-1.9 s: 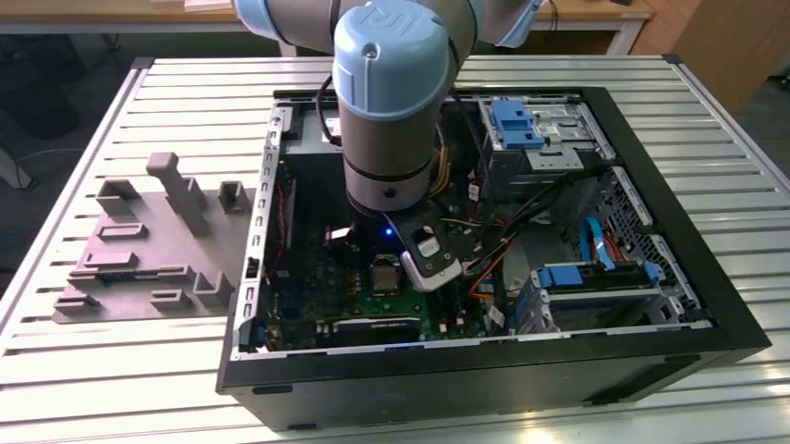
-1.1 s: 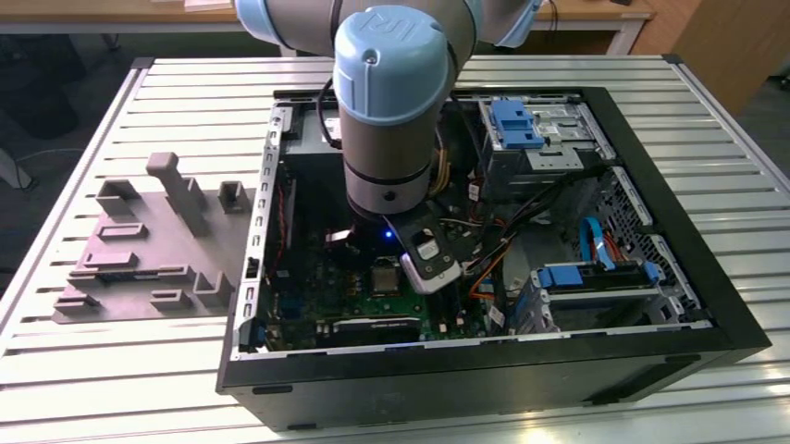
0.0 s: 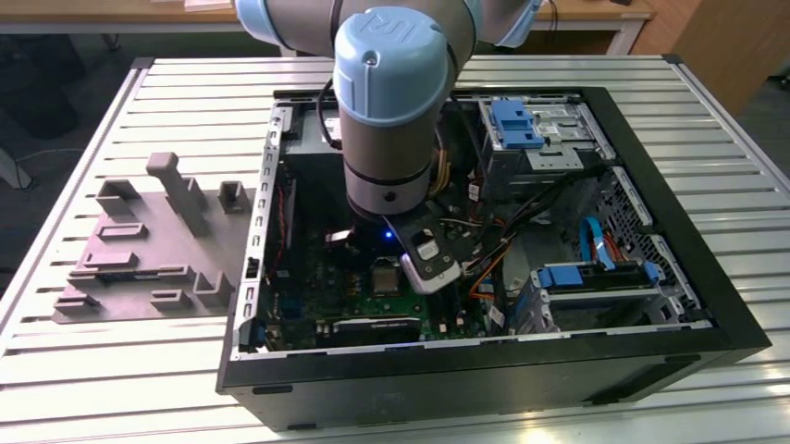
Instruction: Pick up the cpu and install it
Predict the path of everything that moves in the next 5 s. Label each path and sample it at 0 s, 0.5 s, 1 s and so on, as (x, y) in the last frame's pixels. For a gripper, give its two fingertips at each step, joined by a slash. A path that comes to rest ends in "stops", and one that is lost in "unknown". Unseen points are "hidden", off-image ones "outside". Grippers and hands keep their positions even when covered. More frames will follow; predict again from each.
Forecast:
gripper: (405, 284)/(376, 286) (408, 283)/(373, 286) (408, 282)/(373, 285) (408, 279)/(373, 281) (405, 277)/(375, 278) (398, 277)/(382, 278) (391, 277)/(389, 277) stops

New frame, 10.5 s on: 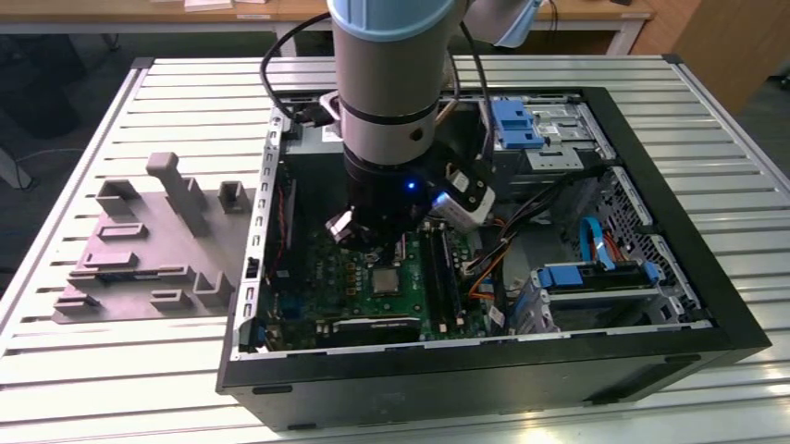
gripper: (390, 259)/(389, 259) (390, 259)/(389, 260) (390, 259)/(390, 260) (390, 260)/(390, 260) (390, 260)/(390, 260) (389, 251)/(389, 251) (388, 248)/(388, 249) (389, 249)/(388, 249) (394, 248)/(393, 248) (399, 246)/(398, 247) (403, 246)/(402, 246)

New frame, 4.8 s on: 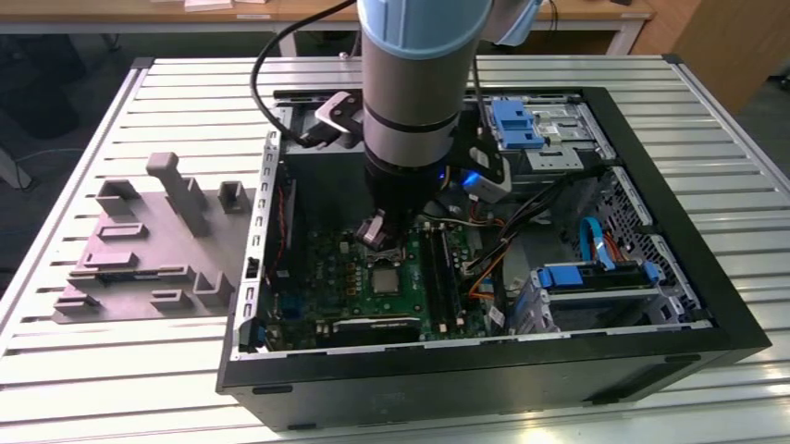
gripper: (401, 246)/(401, 246) (403, 246)/(403, 246) (403, 246)/(403, 246) (403, 243)/(403, 243) (405, 241)/(405, 241) (412, 237)/(411, 238) (415, 235)/(414, 235) (416, 230)/(415, 231) stops

